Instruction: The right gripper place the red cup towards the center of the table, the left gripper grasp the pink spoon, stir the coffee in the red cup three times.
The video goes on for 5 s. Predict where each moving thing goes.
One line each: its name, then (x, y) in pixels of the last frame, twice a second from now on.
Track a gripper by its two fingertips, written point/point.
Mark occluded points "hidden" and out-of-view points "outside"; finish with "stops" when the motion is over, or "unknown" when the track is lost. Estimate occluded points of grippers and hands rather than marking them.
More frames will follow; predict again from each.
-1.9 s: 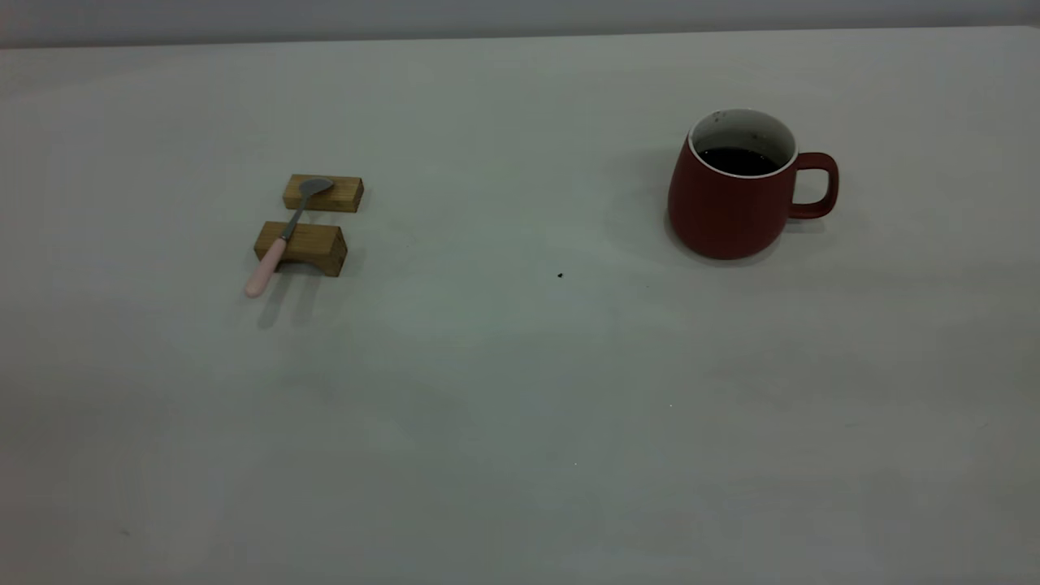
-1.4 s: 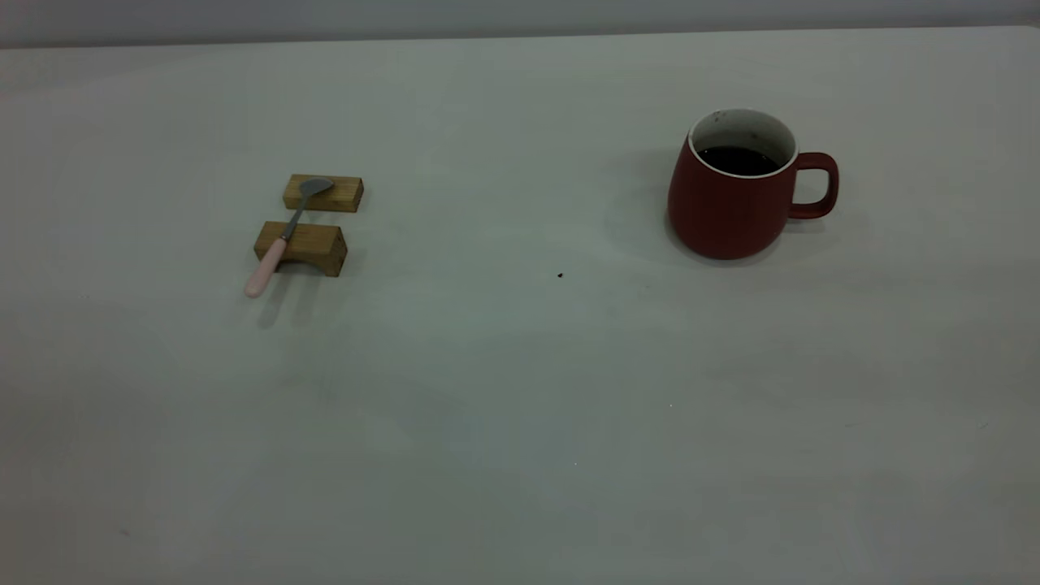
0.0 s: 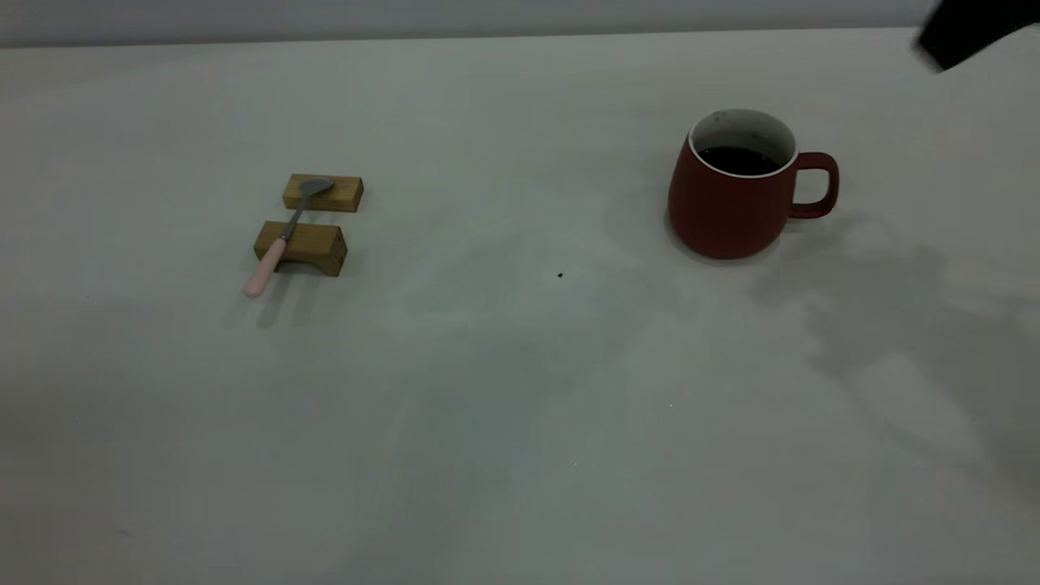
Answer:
red cup of coffee: (744, 184) (744, 184) (738, 183) (683, 180) (555, 186) (534, 189) stops
robot's right gripper: (917, 58)/(962, 14) (856, 143)/(856, 93) (831, 189)/(841, 146) (744, 204)/(750, 159) (596, 187)/(601, 138) (578, 65)/(604, 45) outside outside outside outside outside

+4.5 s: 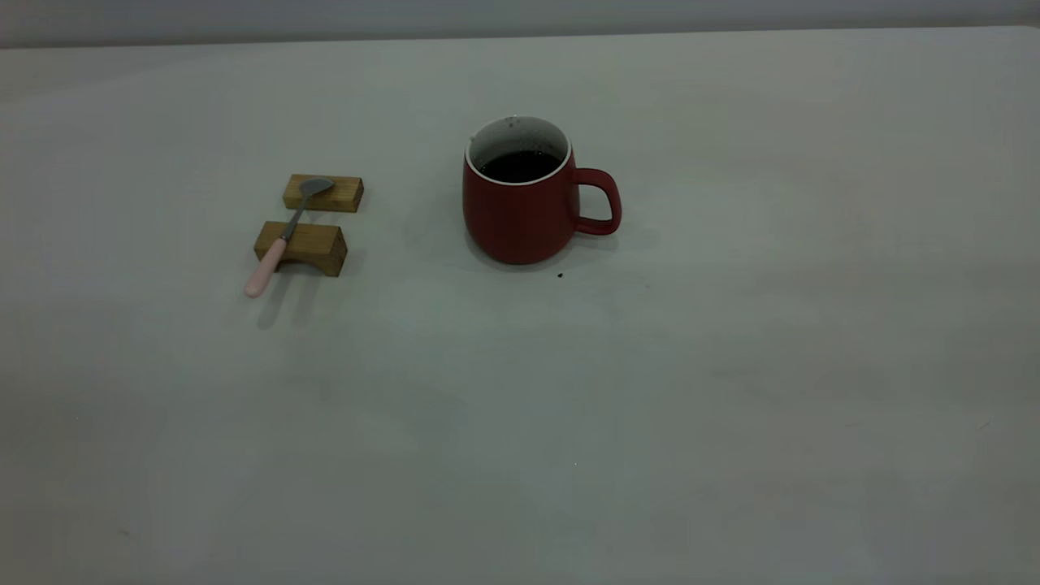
pink-handled spoon: (288, 237) (288, 237) (288, 237) (288, 237) (288, 237) (288, 237) (285, 237) (326, 196) (424, 81) (467, 19) (491, 57)
robot's left gripper: outside outside outside outside (118, 198)/(193, 192) (236, 242)/(301, 241) (248, 297)/(304, 296) (276, 266)/(293, 263) (490, 53)/(494, 34) outside outside

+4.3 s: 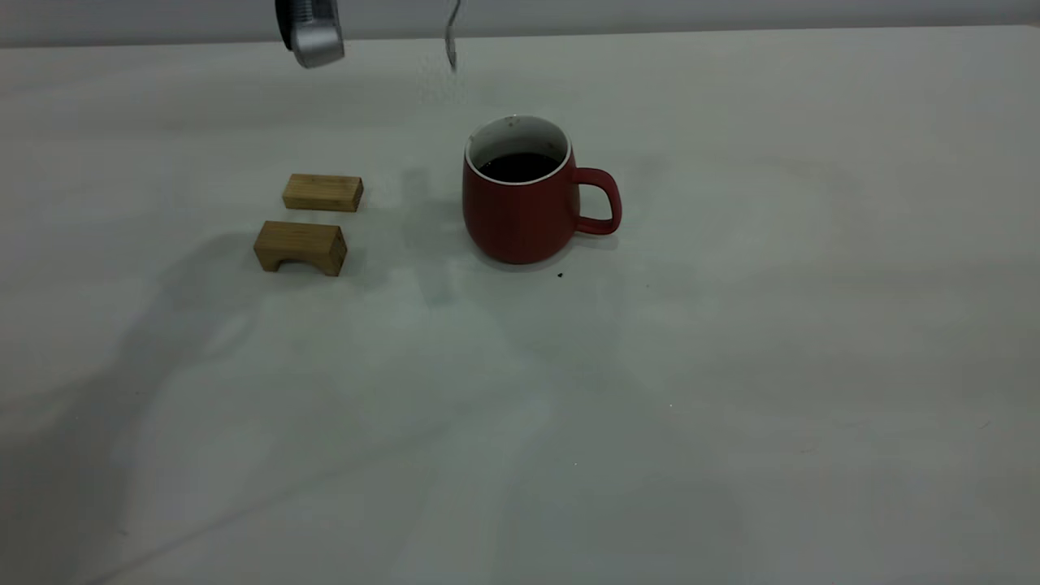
pink-handled spoon: (458, 5) (482, 43) (506, 82) (530, 120) (522, 118) (511, 115) (538, 114) (529, 134) (512, 128) (527, 124) (542, 136)
robot's left gripper: outside outside (616, 40)/(608, 32) (588, 93)/(580, 86) (625, 75)/(618, 67) (566, 110)/(561, 104) (627, 84)/(621, 76) (557, 112)/(552, 106) (554, 102)/(548, 96) (573, 98)/(569, 93) (576, 104)/(571, 98)

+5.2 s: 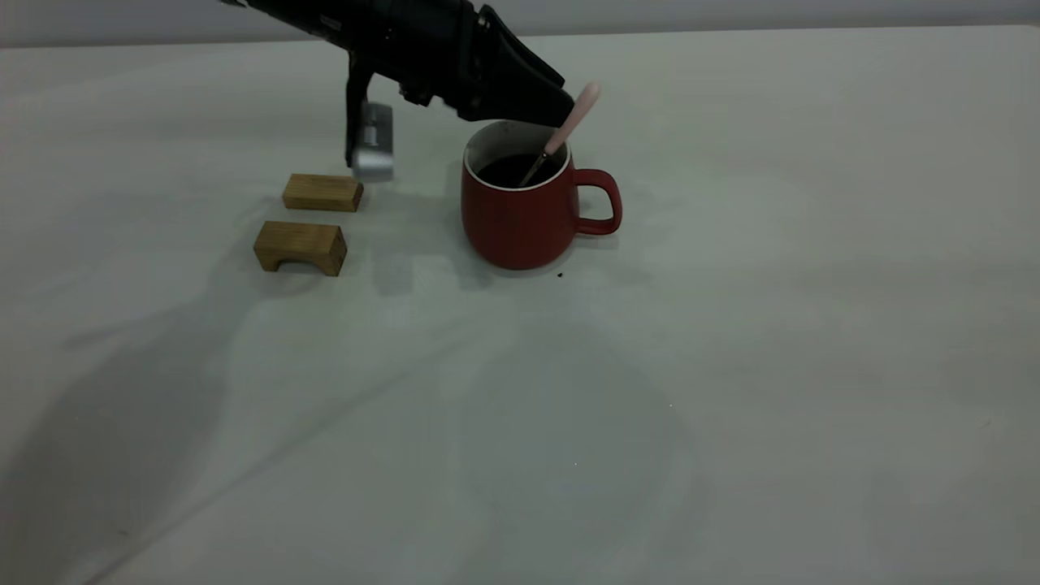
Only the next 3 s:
robot's left gripper: (570, 122)/(562, 98) (408, 69)/(459, 22) outside outside outside outside outside

